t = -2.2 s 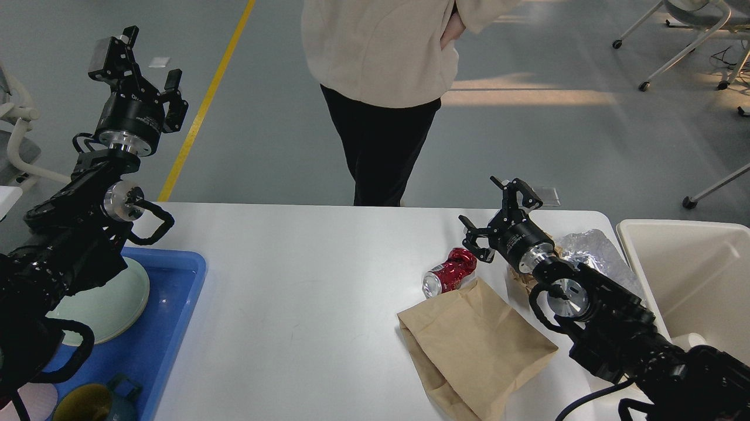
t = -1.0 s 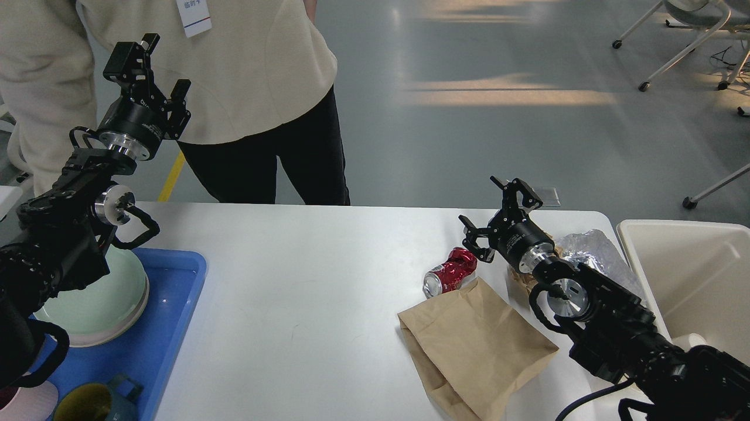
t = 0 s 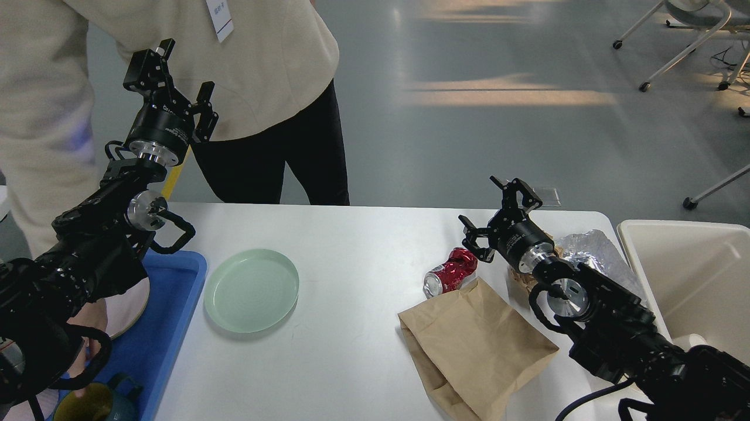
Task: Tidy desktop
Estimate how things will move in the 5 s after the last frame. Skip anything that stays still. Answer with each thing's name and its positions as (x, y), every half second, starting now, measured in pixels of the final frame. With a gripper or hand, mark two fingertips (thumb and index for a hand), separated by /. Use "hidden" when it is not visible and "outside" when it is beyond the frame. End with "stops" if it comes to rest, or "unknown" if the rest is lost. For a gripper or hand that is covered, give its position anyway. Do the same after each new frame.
teal mug with yellow interior: (95, 406) (134, 397) (202, 382) stops
hand on the left: (80, 392)/(63, 386) (111, 304)/(98, 314) (181, 145)/(174, 157) (193, 5)/(199, 15) outside outside outside outside outside outside outside
robot's left gripper: (170, 44)/(207, 82) (169, 47)/(209, 84) (174, 46)/(214, 83) (184, 62)/(223, 97) (191, 52)/(230, 89) (195, 4)/(225, 51) (291, 27)/(280, 76) (260, 113)/(219, 138) (282, 129)/(238, 147) (310, 169)/(267, 185) (313, 243)/(273, 262)

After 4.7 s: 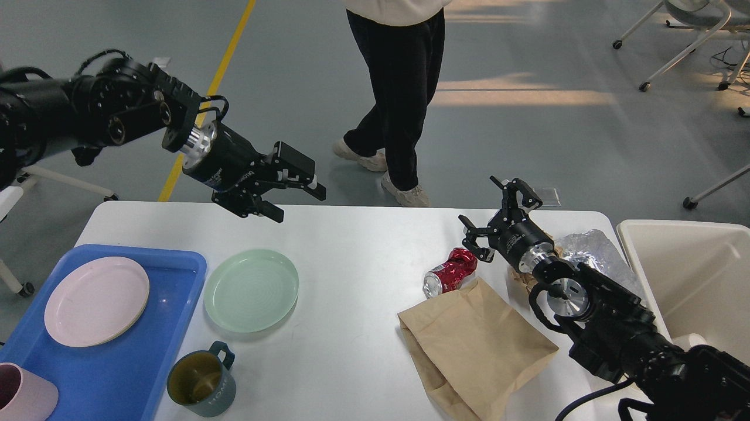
teal mug with yellow interior: (202, 382) (202, 382) (202, 382) (202, 382) (202, 382) (202, 382) (202, 382) (208, 397) (202, 402) (206, 402) (210, 401)
hand on the right: outside outside outside outside (319, 13)/(293, 22) (289, 17)/(266, 29) (200, 20)/(178, 34) (159, 12)/(145, 24) (165, 13)/(155, 20) (170, 18)/(160, 24) (170, 22)/(160, 27)
robot's left gripper: (330, 200)/(291, 221) (285, 254)/(244, 272) (247, 320)/(198, 338) (252, 357)/(201, 373) (251, 362)/(201, 377) (251, 365)/(203, 378) (252, 368)/(215, 377) (235, 382)/(234, 383) (226, 395)/(226, 395) (232, 369)/(232, 369) (241, 323)/(241, 323)

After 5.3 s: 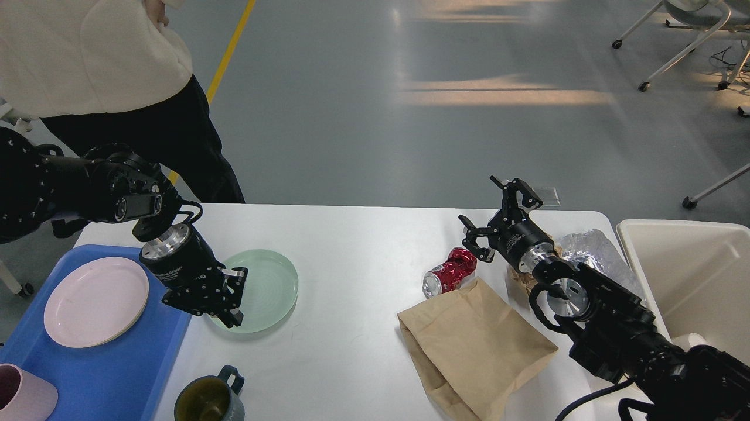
teal mug with yellow interior: (210, 401) (210, 401) (210, 401) (210, 401) (210, 401) (210, 401) (210, 401) (213, 409) (212, 409) (200, 386) (123, 344)
robot's left gripper: (246, 319)/(229, 323) (229, 269)/(190, 269) (213, 318)/(169, 305) (211, 393)/(169, 376) (234, 398)/(195, 382) (244, 416)/(205, 402) outside/(224, 411) outside outside (225, 379)/(225, 379) (150, 339)/(150, 339)

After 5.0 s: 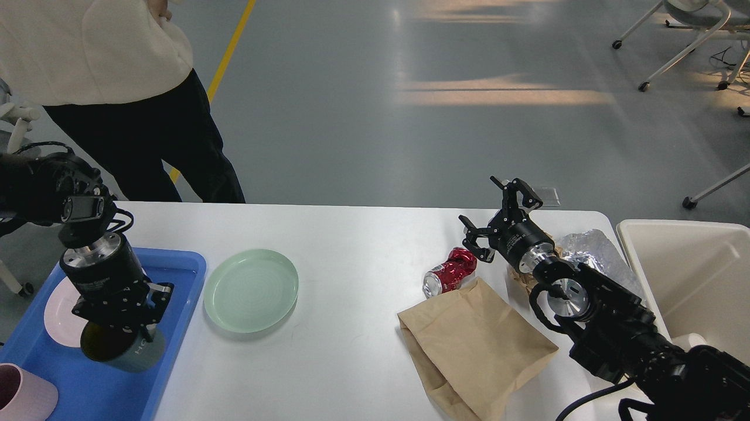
teal mug with yellow interior: (123, 344) (109, 361) (100, 391) (97, 399) stops
robot's left gripper: (151, 339)/(151, 339) (137, 364)/(137, 364) (120, 391)/(120, 391) (145, 390)/(94, 403) (151, 302)/(94, 314) (236, 267)/(185, 254) (284, 283)/(247, 258) (308, 287)/(272, 265) (323, 298)/(285, 287) (297, 296)/(257, 288) (296, 302)/(259, 294)

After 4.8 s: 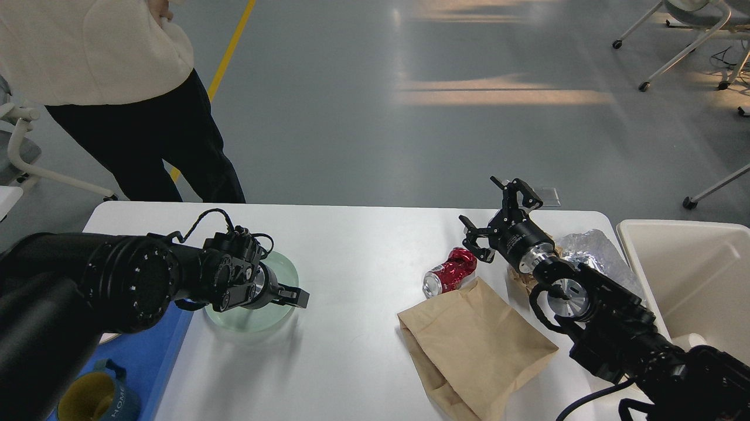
light green plate: (251, 291) (250, 291) (240, 290) (231, 305) (237, 307) (271, 314) (281, 319) (266, 276) (212, 229) (85, 231) (35, 267)
robot's left gripper: (297, 301)/(257, 293) (289, 301)/(269, 297) (278, 306)/(274, 305) (277, 308)/(277, 308) (286, 308)/(286, 308) (321, 309)/(321, 309) (326, 313)/(326, 313) (309, 258)/(309, 258) (256, 187)/(256, 187) (119, 181)/(119, 181) (80, 245)/(79, 245)

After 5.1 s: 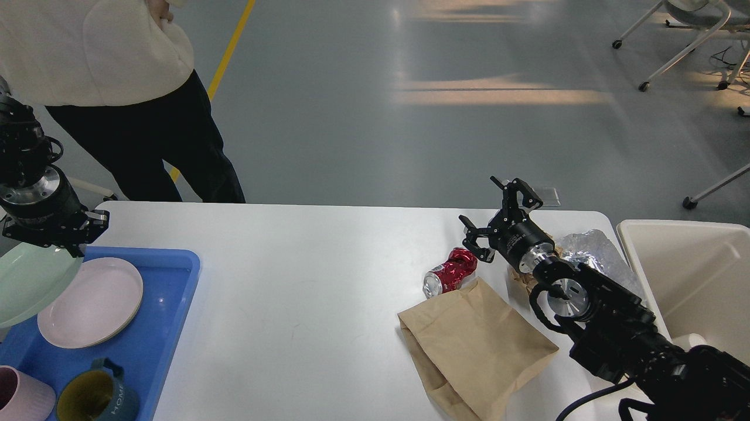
light green plate: (29, 282) (58, 278) (72, 289) (83, 295) (90, 304) stops
hand on the right: (172, 19)/(163, 27) (185, 14)/(173, 21) (206, 3)/(193, 14) outside outside outside outside outside outside outside outside
robot's left gripper: (79, 250)/(78, 250) (107, 249)/(106, 249) (116, 265)/(115, 265) (129, 273)/(127, 273) (139, 279)/(116, 279) (154, 256)/(101, 258) (233, 154)/(185, 158) (272, 2)/(232, 31) outside outside/(305, 14) (269, 85)/(286, 129)

